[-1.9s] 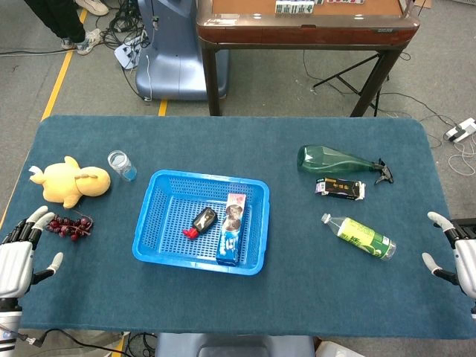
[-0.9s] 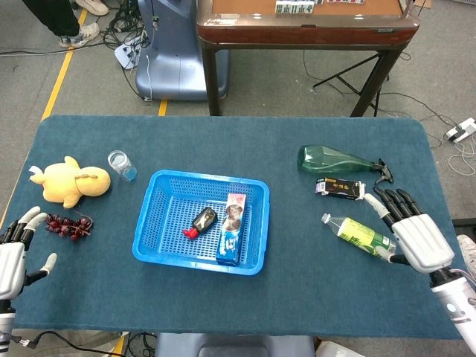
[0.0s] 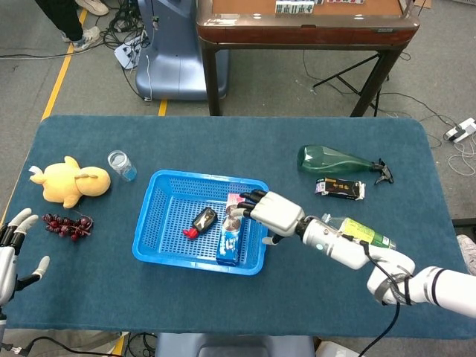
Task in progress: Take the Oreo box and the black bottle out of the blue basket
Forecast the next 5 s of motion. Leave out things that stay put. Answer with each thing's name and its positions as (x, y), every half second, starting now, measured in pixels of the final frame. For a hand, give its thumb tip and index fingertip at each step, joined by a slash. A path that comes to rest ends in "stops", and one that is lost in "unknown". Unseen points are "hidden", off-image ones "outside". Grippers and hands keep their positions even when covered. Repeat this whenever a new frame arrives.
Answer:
Oreo box: (231, 229) (231, 229) (231, 229) (231, 229) (227, 226) (235, 215) (267, 194) (296, 195) (304, 220) (298, 246) (296, 251)
clear bottle with green label: (361, 237) (361, 237) (361, 237) (361, 237) (361, 237) (361, 237) (361, 237) (361, 237) hidden (365, 239) (371, 242)
left robot hand: (47, 257)/(37, 216) (45, 257)/(34, 217) (41, 259)/(30, 219) (40, 259)/(28, 219) (39, 259)/(27, 219) (40, 259)/(27, 219) (43, 259)/(32, 219) (48, 258)/(38, 218) (56, 257)/(48, 216) (68, 252)/(64, 212) (97, 240)/(102, 204)
right robot hand: (263, 240)/(232, 213) (246, 245)/(213, 223) (243, 246)/(210, 229) (243, 247)/(211, 230) (235, 243)/(207, 226) (240, 232)/(214, 213) (272, 211)/(248, 188) (302, 211)/(278, 186) (318, 231)/(287, 203) (337, 241)/(306, 204) (365, 230)/(347, 181)

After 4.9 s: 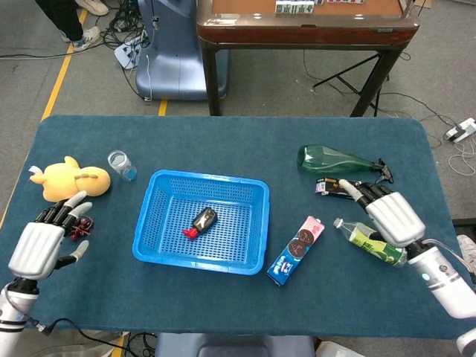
black bottle with red cap: (202, 222) (202, 222) (202, 222) (202, 222) (202, 222) (202, 222) (202, 222) (202, 222) (198, 218) stops
left robot hand: (87, 242)/(91, 205) (136, 232)/(148, 201) (175, 229)/(194, 202) (191, 231)/(212, 205) (197, 230)/(208, 202) (202, 233)/(200, 203) (204, 235)/(203, 204) (203, 236)/(205, 201) (187, 229)/(195, 194) (188, 229)/(186, 198) (191, 234)/(187, 205)
right robot hand: (360, 230)/(341, 181) (383, 230)/(374, 181) (397, 230)/(395, 181) (400, 229)/(398, 181) (402, 230)/(401, 182) (404, 232)/(404, 184) (406, 233)/(406, 186) (408, 235)/(408, 187) stops

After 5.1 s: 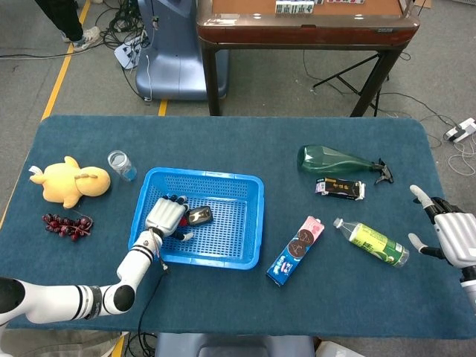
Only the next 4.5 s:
black bottle with red cap: (196, 217) (197, 219) (197, 219) (197, 218) (195, 215) (183, 206) (155, 187) (115, 181) (103, 190) (106, 196)
left robot hand: (192, 235)/(187, 207) (191, 232)/(189, 204) (186, 231)/(191, 203) (185, 229)/(189, 205) (183, 225)/(186, 207) (172, 213)/(174, 197) (144, 195)/(145, 178) (106, 190)/(103, 172) (93, 193)/(87, 164) (94, 194)/(88, 155)

